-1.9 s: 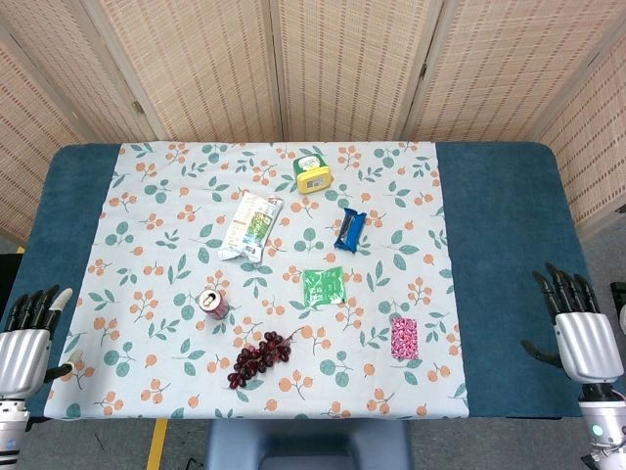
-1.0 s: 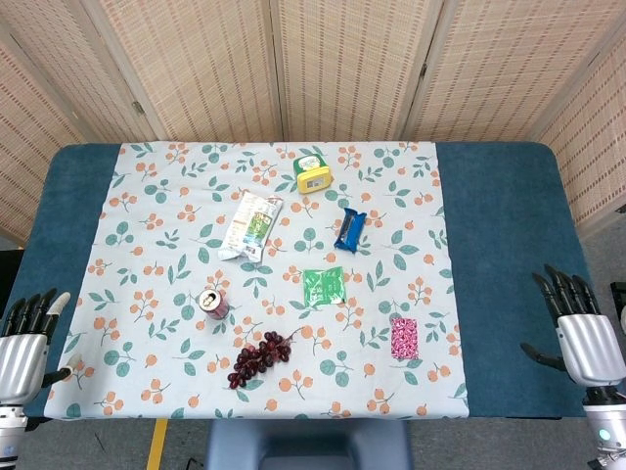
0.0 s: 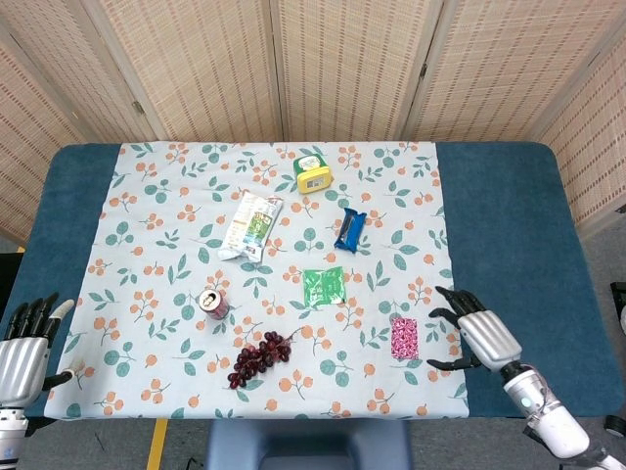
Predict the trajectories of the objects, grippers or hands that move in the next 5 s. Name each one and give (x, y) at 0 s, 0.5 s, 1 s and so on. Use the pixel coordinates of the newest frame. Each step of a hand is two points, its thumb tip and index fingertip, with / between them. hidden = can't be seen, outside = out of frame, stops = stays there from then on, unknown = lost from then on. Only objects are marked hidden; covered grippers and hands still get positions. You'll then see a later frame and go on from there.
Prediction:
pink patterned playing card: (404, 338) (404, 338) (404, 338) (415, 339) (440, 340) (446, 340) stops
left robot hand: (81, 362)/(72, 301) (81, 365)/(71, 305) (80, 364)/(71, 307) (81, 364)/(72, 310) (82, 364)/(73, 312) stops
right robot hand: (427, 361)/(429, 315) (406, 371)/(408, 331) (396, 373)/(398, 333) (404, 373)/(408, 335) (428, 373)/(435, 337) (427, 370)/(434, 335) (424, 367)/(431, 332) (422, 367)/(428, 332) (422, 376)/(423, 337) (422, 371)/(419, 327) (421, 361)/(417, 317)

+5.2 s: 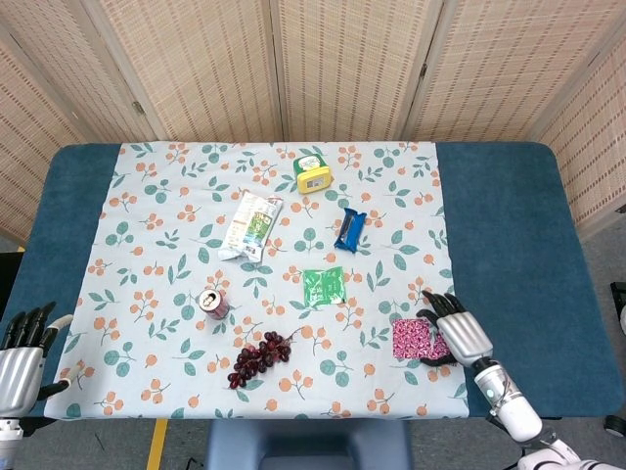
pink patterned playing card: (416, 339) (416, 327) (413, 313) (410, 300) (407, 295) stops
pink patterned playing card: (405, 339) (405, 339) (405, 339) (405, 339) (405, 339) (405, 339) (405, 339) (405, 339) (406, 340) (417, 340) (439, 341)
right robot hand: (421, 359)/(417, 315) (419, 347)/(417, 304) (416, 332)/(415, 290) (413, 318)/(413, 276) (407, 323)/(408, 280) (404, 348)/(402, 303) (406, 360)/(403, 315) (403, 360)/(400, 316) (404, 362)/(400, 318) (416, 359)/(415, 320) (436, 358)/(442, 321)

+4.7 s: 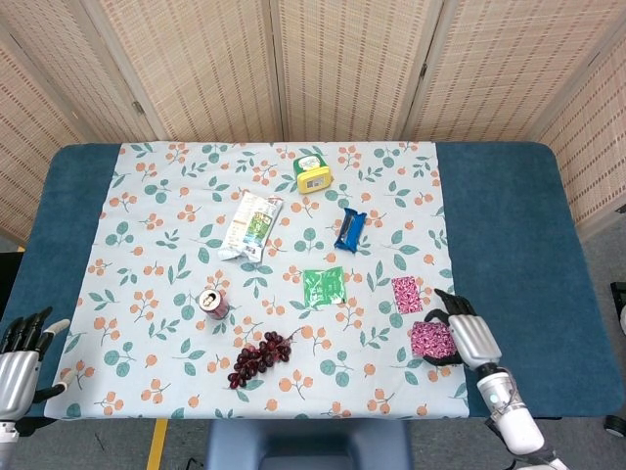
pink patterned playing card: (407, 295) (407, 295) (407, 295) (407, 295) (407, 295) (407, 295) (407, 295) (406, 294) (408, 295) (424, 307) (445, 333)
pink patterned playing card: (424, 339) (448, 342) stops
right robot hand: (424, 356)/(424, 320) (445, 358)/(453, 322) (444, 359)/(452, 321) (443, 361)/(450, 321) (442, 350)/(450, 306) (424, 324)/(424, 280) (413, 314)/(410, 273) (409, 313)/(405, 272) (410, 313)/(407, 276) (424, 325)/(427, 290) (446, 351)/(451, 315)

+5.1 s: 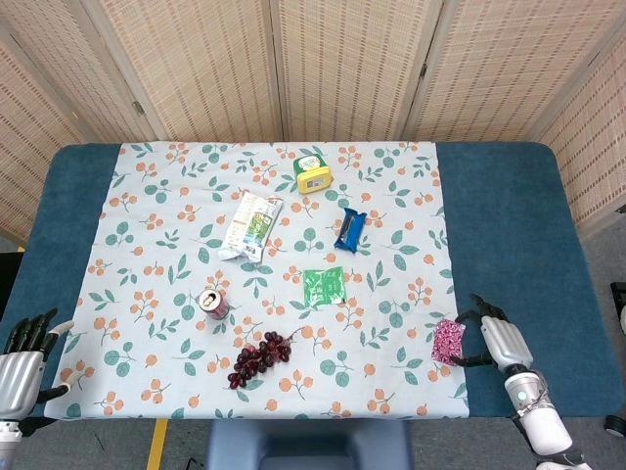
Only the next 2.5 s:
right robot hand: (450, 357)/(456, 321) (446, 361)/(453, 324) (446, 363)/(452, 323) (445, 365)/(450, 323) (464, 348)/(469, 300) (496, 352)/(506, 298)

